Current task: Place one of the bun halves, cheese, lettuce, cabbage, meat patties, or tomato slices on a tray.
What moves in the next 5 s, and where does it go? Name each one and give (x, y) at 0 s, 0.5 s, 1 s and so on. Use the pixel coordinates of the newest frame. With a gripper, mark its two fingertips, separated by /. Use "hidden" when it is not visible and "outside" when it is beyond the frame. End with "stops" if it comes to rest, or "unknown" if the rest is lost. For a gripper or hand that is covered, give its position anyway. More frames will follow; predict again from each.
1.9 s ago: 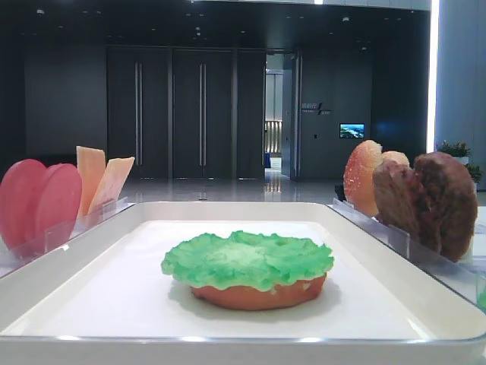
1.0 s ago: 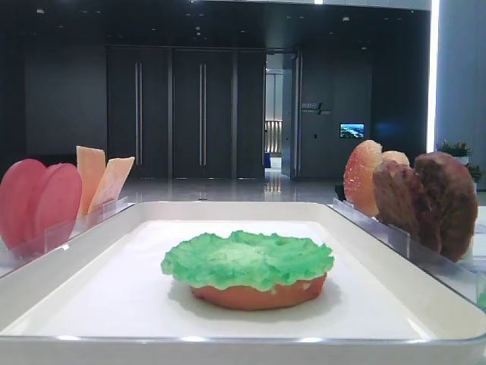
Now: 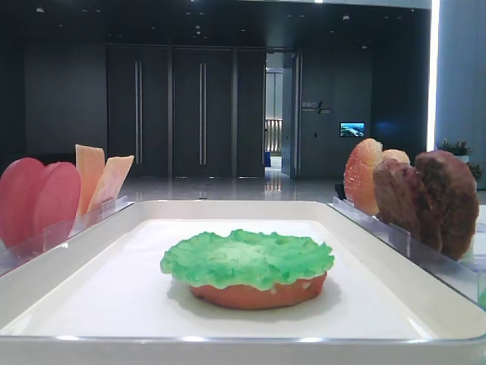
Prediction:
robot's left gripper: outside outside outside outside/(13, 95) (10, 93)/(75, 91) (26, 108)/(88, 106) (34, 154)/(96, 154) (54, 158)/(113, 155) (59, 158)/(118, 154) (59, 164)/(118, 160) (59, 186)/(113, 184)

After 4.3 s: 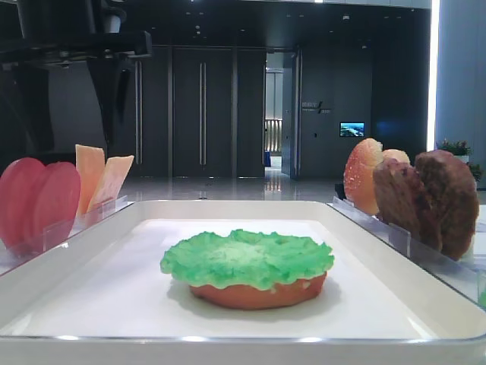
red tomato slice: (57, 207) (57, 207) (57, 207) (53, 207) (49, 203) (60, 169) (96, 110) (146, 120) (197, 130) (241, 145) (257, 182)
robot's left gripper: (59, 158)/(118, 154) (58, 186)/(116, 183) (55, 186)/(97, 186) (53, 187)/(66, 187) (46, 187)/(54, 187) (65, 150)/(72, 150) (92, 95)/(99, 94) (67, 21)/(74, 18) (180, 66)/(187, 59) (218, 126)/(224, 119) (233, 168)/(239, 161)

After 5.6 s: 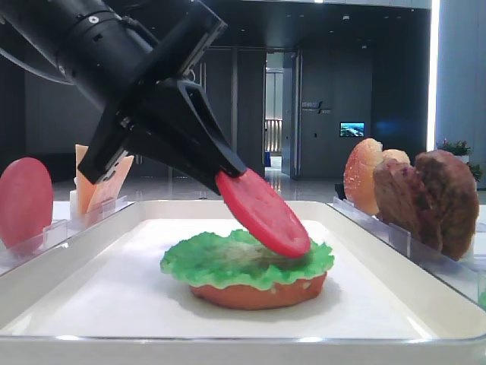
red tomato slice: (263, 212) (263, 223) (251, 236) (244, 252) stops
robot's left gripper: (240, 195)/(246, 189) (239, 209)/(245, 202) (215, 234)/(258, 190) (159, 218)/(221, 170) (66, 155)/(127, 134) outside/(47, 101) outside outside outside outside outside

